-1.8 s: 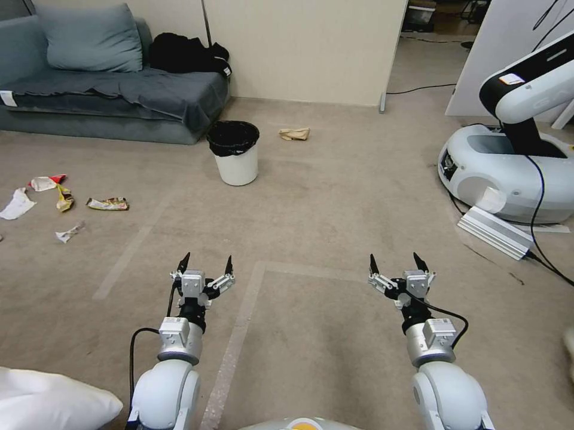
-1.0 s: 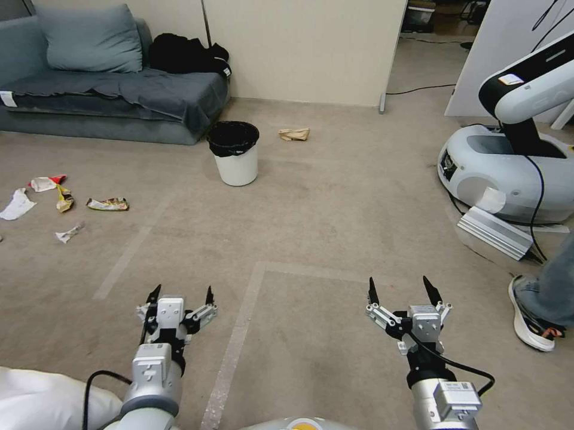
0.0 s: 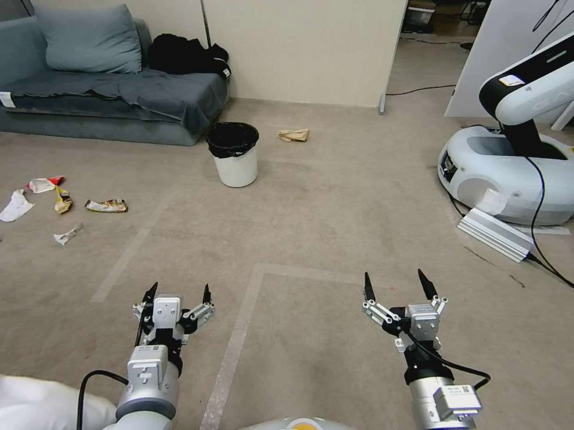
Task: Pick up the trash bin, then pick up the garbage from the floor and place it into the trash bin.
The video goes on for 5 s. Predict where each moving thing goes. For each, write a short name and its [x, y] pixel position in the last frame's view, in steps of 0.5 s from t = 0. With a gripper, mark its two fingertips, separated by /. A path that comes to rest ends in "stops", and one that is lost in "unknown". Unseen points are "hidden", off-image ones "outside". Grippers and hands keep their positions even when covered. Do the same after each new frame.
white trash bin with black liner: [234, 155] [227, 170] [221, 185] [213, 206] [205, 230] [196, 259] [186, 288] [184, 298] [181, 308] stops
crumpled brown paper bag: [294, 135] [293, 146] [292, 157] [292, 171] [292, 186] [293, 203] [294, 221] [295, 226] [295, 232] stops
long colorful snack wrapper: [107, 206] [90, 228] [73, 250] [48, 282] [24, 316] [11, 340] hidden hidden hidden hidden hidden
robot's left gripper: [156, 285]/[206, 285] [158, 286]/[208, 285] [156, 285]/[207, 284] [152, 283]/[203, 283] [151, 283]/[203, 282] [151, 282]/[203, 281] [152, 282]/[203, 282] [144, 276]/[196, 274] [105, 261]/[159, 254] [79, 284]/[134, 273] [105, 304]/[154, 294]
robot's right gripper: [418, 272]/[367, 275] [420, 270]/[368, 273] [420, 268]/[368, 271] [418, 268]/[366, 272] [416, 268]/[364, 272] [414, 268]/[363, 272] [414, 269]/[363, 273] [415, 266]/[364, 270] [409, 273]/[359, 278] stops

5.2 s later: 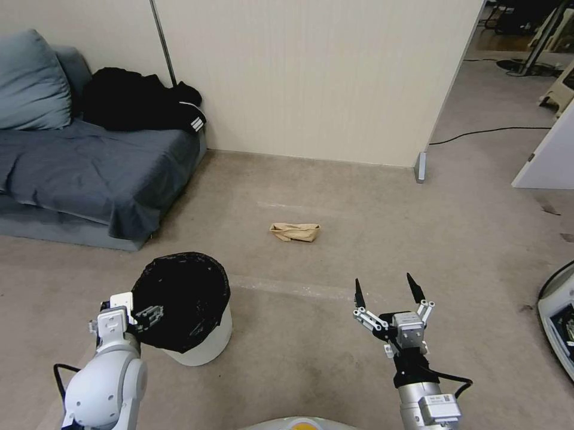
white trash bin with black liner: [181, 308] [181, 308] [183, 308] [188, 310] [200, 303] [205, 303] [205, 309] stops
crumpled brown paper bag: [295, 232] [295, 232] [296, 232] [297, 233] [296, 232] [295, 233] [294, 236] [294, 242] [295, 263] [294, 279] [295, 284]
robot's left gripper: [106, 311]/[153, 300] [101, 320]/[146, 307] [135, 321]/[156, 312] [147, 320]/[151, 318] [158, 302]/[159, 302] [153, 291]/[153, 291] [147, 299]/[148, 298] stops
robot's right gripper: [407, 276]/[357, 282] [406, 277]/[356, 283] [403, 278]/[354, 284] [411, 275]/[360, 279] [414, 269]/[363, 272] [414, 264]/[363, 266] [409, 266]/[359, 269] stops

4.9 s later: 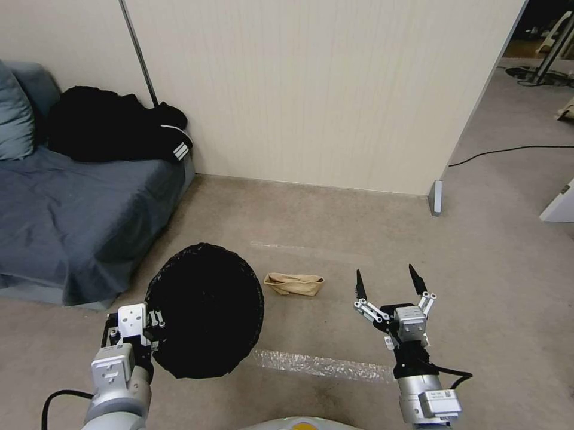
white trash bin with black liner: [205, 311] [205, 311] [207, 312] [209, 314] [211, 316] [212, 319] [212, 320] [213, 321] [214, 322] [216, 323] [219, 324]
crumpled brown paper bag: [294, 284] [300, 284] [317, 285] [317, 285] [317, 285] [317, 285] [317, 285] [317, 285] [317, 275] [317, 259] [317, 243]
robot's left gripper: [150, 296]/[151, 296] [151, 296]/[152, 296] [153, 297]/[153, 297] [158, 296]/[159, 296] [159, 300]/[159, 300] [161, 302]/[161, 302] [160, 302]/[160, 302] [160, 304]/[161, 304] stops
robot's right gripper: [409, 267]/[358, 273] [409, 267]/[358, 273] [409, 268]/[358, 273] [387, 251]/[348, 271] [368, 258]/[348, 288] [350, 263]/[339, 294] [331, 272]/[321, 301] [328, 272]/[318, 300] [332, 281]/[326, 295] [328, 288]/[327, 289] [326, 276]/[326, 276]

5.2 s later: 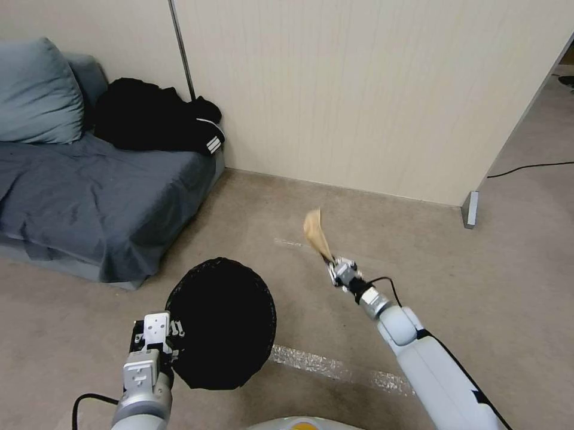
white trash bin with black liner: [220, 324] [226, 324] [231, 323] [231, 321] [231, 319] [230, 318] [229, 319] [227, 319] [223, 319] [219, 320] [219, 322]
crumpled brown paper bag: [317, 237] [265, 256] [225, 274] [229, 290] [225, 311] [218, 321] [217, 321] [215, 320] [209, 317] [207, 320] [208, 323]
long colorful snack wrapper: hidden hidden hidden hidden hidden hidden hidden hidden hidden [36, 356] [108, 302]
robot's left gripper: [169, 306]/[170, 306] [178, 304]/[179, 304] [182, 304]/[183, 304] [182, 302]/[183, 302] [182, 300]/[183, 300] [181, 301]/[182, 301] [179, 302]/[179, 302] [179, 300]/[180, 299] [173, 299]/[173, 299] [170, 301]/[171, 301] [169, 303]/[170, 303]
robot's right gripper: [322, 255]/[322, 255] [249, 260]/[248, 260] [233, 297]/[233, 297] [242, 302]/[236, 314] [254, 296]/[235, 332] [260, 284]/[236, 331] [326, 234]/[284, 260] [344, 259]/[301, 276] [352, 258]/[308, 275] [356, 254]/[312, 271] [361, 248]/[318, 262]

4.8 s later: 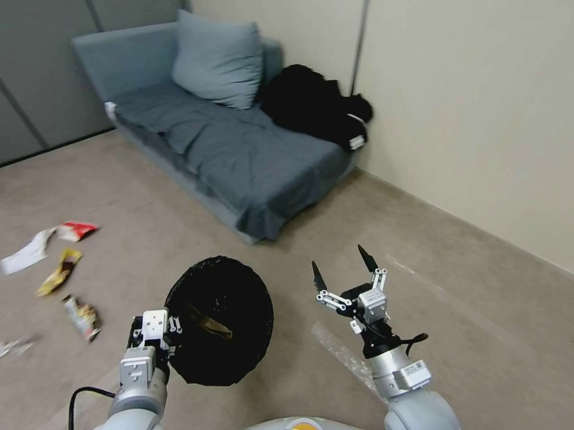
long colorful snack wrapper: [82, 318] [146, 279] [203, 252] [255, 239] [298, 236] [312, 236] [312, 243] [314, 269] [317, 305] [318, 311] [318, 311]
robot's right gripper: [358, 249]/[314, 265] [370, 245]/[329, 253] [374, 246]/[334, 252] [374, 246]/[334, 253] [374, 244]/[334, 251] [377, 245]/[336, 252] [377, 247]/[336, 254] [375, 247]/[335, 255] [370, 249]/[330, 258] [363, 250]/[324, 260] [343, 275]/[312, 285]

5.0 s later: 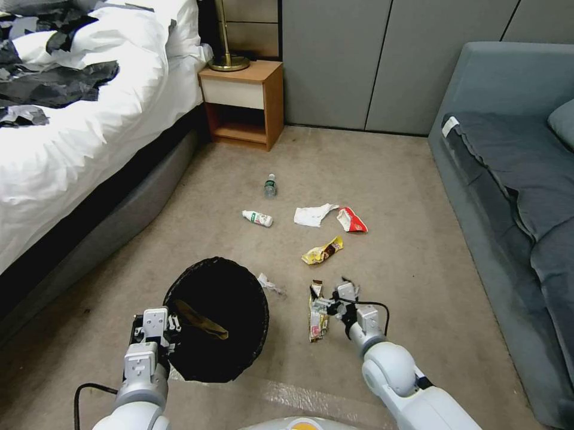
long colorful snack wrapper: [318, 311] [318, 311] [318, 311] [319, 300] [322, 281] [324, 263] [293, 226] [248, 240] [231, 275] [229, 307] [232, 330]
robot's left gripper: [168, 302]/[168, 302] [168, 305]/[169, 305] [166, 308]/[166, 308] [167, 308]/[167, 308] [167, 308]/[168, 308] [169, 305]/[169, 305] [173, 308]/[173, 308] [178, 308]/[178, 308] [178, 305]/[178, 305] stops
robot's right gripper: [343, 275]/[312, 285] [339, 299]/[311, 308] [341, 306]/[315, 316] [327, 309]/[309, 317] [325, 311]/[320, 313] [326, 297]/[326, 297] [297, 228]/[297, 229] [258, 254]/[258, 254] [239, 287]/[239, 287] [239, 304]/[239, 304] [243, 300]/[235, 324]

